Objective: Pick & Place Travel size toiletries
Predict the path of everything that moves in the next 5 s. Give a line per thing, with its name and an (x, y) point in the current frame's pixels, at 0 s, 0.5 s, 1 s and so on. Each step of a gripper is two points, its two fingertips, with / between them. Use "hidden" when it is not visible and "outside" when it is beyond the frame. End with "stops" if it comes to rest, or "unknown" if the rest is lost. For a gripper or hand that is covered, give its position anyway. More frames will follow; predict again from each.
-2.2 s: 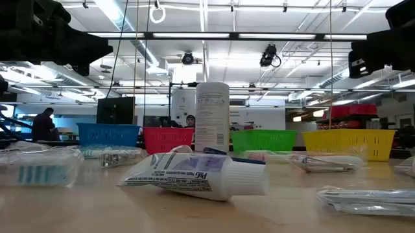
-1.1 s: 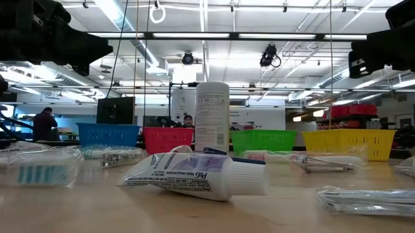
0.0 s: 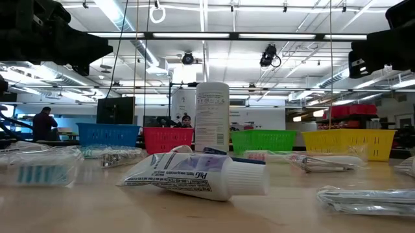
robot's left gripper: (112, 51)/(108, 45) (112, 51)/(108, 45) (112, 51)/(108, 45) (112, 51)/(108, 45) (112, 51)/(108, 45) (113, 51)/(109, 46) (115, 58)/(115, 52) (117, 55)/(113, 46) (133, 61)/(129, 51) (103, 90)/(99, 80) (68, 131)/(66, 130)
robot's right gripper: (368, 39)/(353, 46) (368, 39)/(353, 46) (368, 39)/(353, 46) (368, 39)/(353, 46) (368, 39)/(353, 46) (367, 35)/(352, 43) (352, 28)/(341, 36) (320, 41)/(318, 47) (301, 40)/(297, 52) (272, 54)/(271, 64) (271, 53)/(270, 62)

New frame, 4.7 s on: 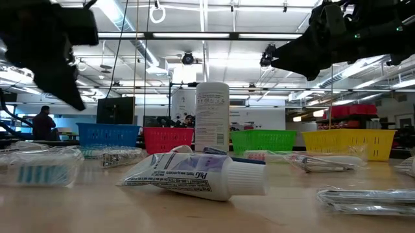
wrapped teal toothbrush: (73, 153) (73, 153) (73, 153) (73, 153) (73, 151) (96, 122) (116, 104) (118, 121) (117, 133) stops
robot's left gripper: (81, 112)/(77, 103) (68, 140)/(66, 143) (71, 145)/(69, 150) (66, 155)/(63, 160) (63, 157)/(62, 157) (103, 104)/(103, 104) (113, 108)/(114, 108) (113, 129)/(116, 129) (101, 133)/(111, 134) (112, 91)/(119, 93) (96, 35)/(87, 21)

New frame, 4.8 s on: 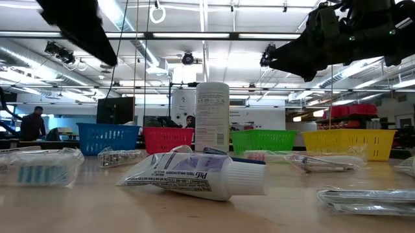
red and white toothpaste tube: (184, 156) (184, 156) (184, 156) (184, 156) (184, 156) (184, 156) (184, 156) (184, 151) (169, 129) (161, 109) (164, 103)
robot's left gripper: (116, 62)/(115, 58) (80, 64)/(67, 57) (93, 89)/(89, 85) (109, 82)/(109, 76) (120, 73)/(119, 66) (128, 86)/(128, 86) (118, 97)/(118, 98) (112, 100)/(113, 100) (128, 91)/(132, 89) (134, 101)/(140, 101) (139, 98)/(143, 98)
robot's right gripper: (269, 55)/(268, 65) (271, 54)/(269, 66) (267, 80)/(266, 85) (257, 57)/(253, 66) (239, 54)/(231, 66) (188, 123)/(182, 120) (183, 157)/(176, 143) (174, 142)/(172, 139) (153, 111)/(153, 111) (147, 92)/(147, 92) (151, 82)/(151, 82)

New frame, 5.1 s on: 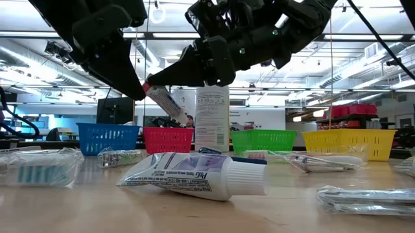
red and white toothpaste tube: (165, 102) (167, 104) (164, 107) (165, 109) (169, 110) (171, 121) (168, 131) hidden hidden hidden hidden
robot's left gripper: (140, 98)/(144, 98) (149, 94)/(151, 94) (151, 99)/(151, 99) (146, 105)/(146, 105) (156, 99)/(156, 99) (164, 120)/(165, 121) (163, 123)/(165, 126) (147, 83)/(149, 84) (114, 95)/(116, 96) (98, 109)/(100, 110) (114, 100)/(114, 101)
robot's right gripper: (151, 81)/(151, 81) (152, 83)/(152, 83) (155, 92)/(155, 92) (183, 133)/(182, 130) (190, 141)/(190, 137) (190, 141)/(190, 137) (187, 138)/(187, 134) (179, 130)/(178, 127) (191, 144)/(192, 140) (218, 100)/(220, 104) (229, 137)/(234, 140)

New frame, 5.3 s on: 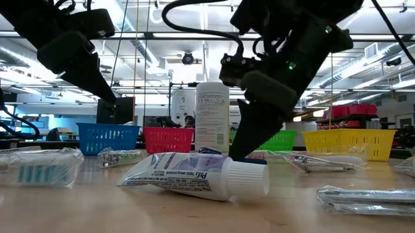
dark blue razor: (231, 158) (229, 149) (226, 140) (250, 98) (261, 122) hidden hidden hidden hidden hidden hidden
robot's right gripper: (231, 162)/(236, 160) (231, 170)/(233, 168) (230, 157)/(231, 157) (253, 99)/(256, 99) (260, 132)/(263, 132) (259, 142)/(263, 142) (245, 120)/(250, 121) (267, 92)/(261, 101) (317, 105)/(302, 117) (331, 164)/(309, 165) (322, 177)/(313, 176)

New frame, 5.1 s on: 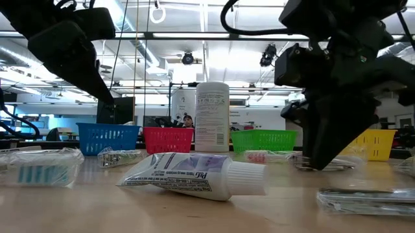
wrapped metal nail clipper: (323, 163) (299, 96) (331, 123) hidden hidden hidden hidden hidden hidden hidden hidden
robot's left gripper: (113, 102)/(113, 102) (114, 101)/(114, 101) (116, 100)/(116, 100) (119, 99)/(119, 100) (127, 98)/(127, 98) (134, 90)/(135, 89) (143, 76)/(144, 71) (102, 91)/(92, 76) (3, 154)/outside (6, 165)/outside (12, 162)/(11, 162)
robot's right gripper: (323, 172)/(315, 172) (294, 96)/(292, 97) (326, 127)/(326, 125) (337, 145)/(337, 142) (332, 135)/(333, 133) (276, 88)/(279, 93) (265, 58)/(261, 66) (233, 58)/(230, 63) (231, 64)/(229, 69) stops

